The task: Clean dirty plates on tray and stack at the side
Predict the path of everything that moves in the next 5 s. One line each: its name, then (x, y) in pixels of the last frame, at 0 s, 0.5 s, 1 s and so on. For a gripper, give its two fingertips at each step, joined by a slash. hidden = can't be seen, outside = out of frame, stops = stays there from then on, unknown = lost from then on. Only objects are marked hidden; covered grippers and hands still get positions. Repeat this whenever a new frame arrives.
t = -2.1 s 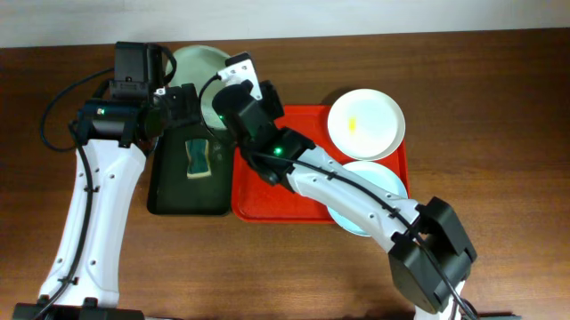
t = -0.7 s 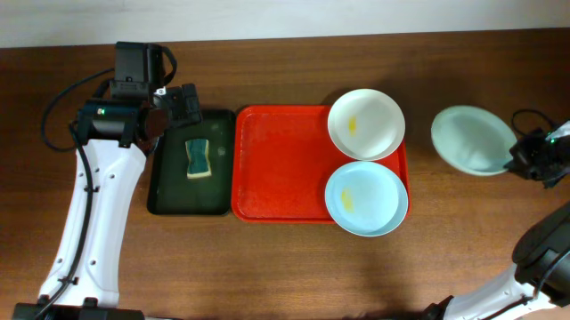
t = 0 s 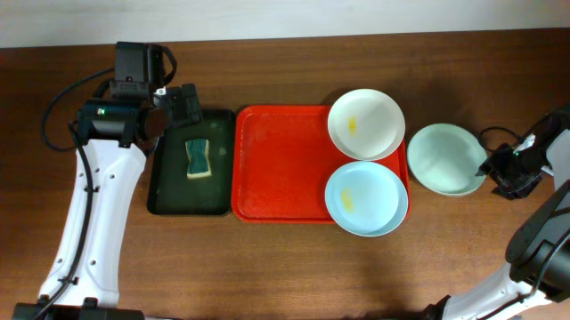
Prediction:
light blue plate: (366, 198) (366, 198) (366, 198) (366, 198) (366, 198) (366, 198) (366, 198) (364, 198) (343, 191) (294, 171) (296, 168)
robot's right gripper: (477, 177)/(493, 193) (437, 168)/(466, 179) (411, 164)/(452, 174) (411, 164)/(452, 174) (411, 164)/(452, 173) (414, 198)/(414, 198) (402, 211)/(417, 215) (410, 211)/(414, 212) (384, 205)/(384, 205) (330, 184)/(330, 184) (325, 179)/(345, 189)

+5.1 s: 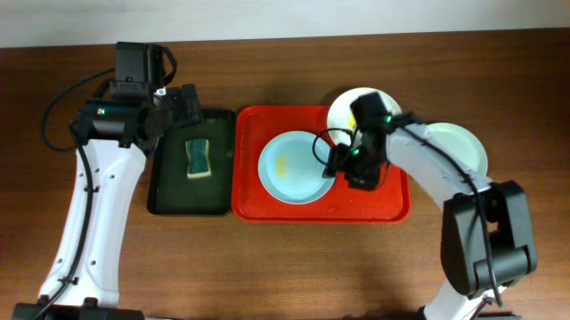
robot's left gripper: (138, 113)/(189, 104) (138, 99)/(188, 89) (167, 147)/(208, 139) (175, 159)/(217, 150) (183, 150)/(197, 148) (183, 150)/(197, 148) (183, 150)/(196, 148) (183, 151)/(196, 150) (183, 151)/(196, 150) (183, 151)/(196, 150) (187, 160)/(202, 159)
robot's right gripper: (328, 175)/(353, 185) (337, 163)/(360, 168) (331, 166)/(347, 167) (331, 165)/(346, 166) (332, 167)/(347, 168) (335, 168)/(344, 168) (338, 168)/(340, 168) stops

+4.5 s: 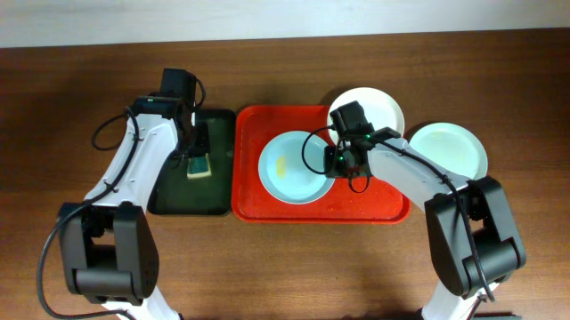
green and yellow sponge: (198, 158) (198, 159) (199, 159) (201, 163) (202, 169) (203, 170) (203, 170) (190, 148) (185, 138) (190, 143) (194, 146)
robot's left gripper: (183, 151)/(196, 150) (187, 160)/(202, 159) (198, 163)/(199, 163) (199, 160)/(199, 160) (196, 174)/(208, 172) (198, 172)/(207, 171) (203, 172)/(203, 172) (187, 141)/(187, 141) (186, 142)/(186, 142) (191, 147)/(191, 147) (192, 147)/(192, 147)

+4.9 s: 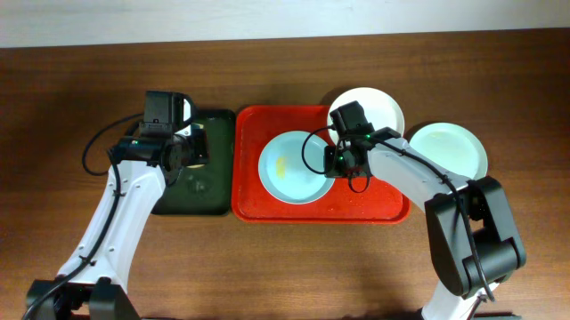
light blue plate: (297, 167) (292, 169) (288, 172) (286, 172) (286, 172) (286, 172) (286, 172) (289, 172) stops
green and yellow sponge: (193, 147) (194, 143) (196, 139) (228, 141) (259, 155) (263, 162) (266, 164) (275, 164) (276, 159) (272, 167) (271, 171)
robot's left gripper: (192, 147)/(192, 147) (192, 147)/(192, 147) (196, 154)/(196, 154) (236, 137)/(236, 137) (263, 160)/(263, 160) (265, 166)/(265, 166) (268, 167)/(268, 167) (278, 165)/(278, 165) (281, 151)/(281, 151) (274, 164)/(274, 164) (271, 171)/(271, 171)
robot's right gripper: (339, 168)/(339, 168) (338, 168)/(338, 168) (328, 174)/(328, 174) stops

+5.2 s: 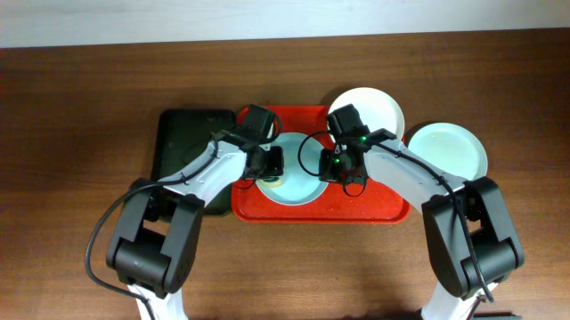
green and yellow sponge: (271, 170) (271, 166) (272, 162) (287, 166) (305, 172) (264, 150) (237, 140) (209, 148) (243, 160) (274, 165) (276, 166)
robot's left gripper: (275, 170)/(275, 170) (286, 175)/(286, 175) (273, 157)/(273, 157) (275, 165)/(275, 165) (310, 173)/(310, 173) (261, 148)/(261, 148) (234, 140)/(234, 140) (197, 149)/(197, 149) (259, 165)/(259, 165) (274, 163)/(274, 163) (275, 169)/(275, 169)

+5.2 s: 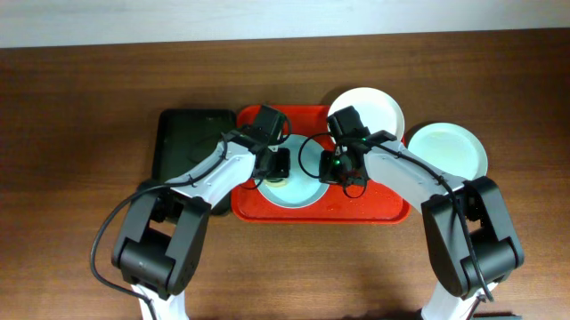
light blue plate: (291, 171) (291, 171) (291, 171) (291, 171) (291, 171) (291, 176) (282, 143) (256, 134) (230, 125) (213, 112) (197, 92)
green and yellow sponge: (277, 169) (281, 167) (142, 152) (142, 157) (169, 154) stops
robot's left gripper: (278, 170)/(278, 170) (284, 167)/(284, 167) (135, 151)/(135, 151) (141, 155)/(141, 155) (171, 154)/(171, 154) stops
robot's right gripper: (332, 177)/(333, 177) (332, 177)/(332, 177) (331, 177)/(334, 177) (330, 176)/(334, 177) (332, 177)/(332, 177) (333, 180)/(333, 180) (324, 144)/(324, 144) (277, 134)/(277, 134) (270, 125)/(270, 125) (257, 101)/(257, 101) (236, 75)/(236, 75)

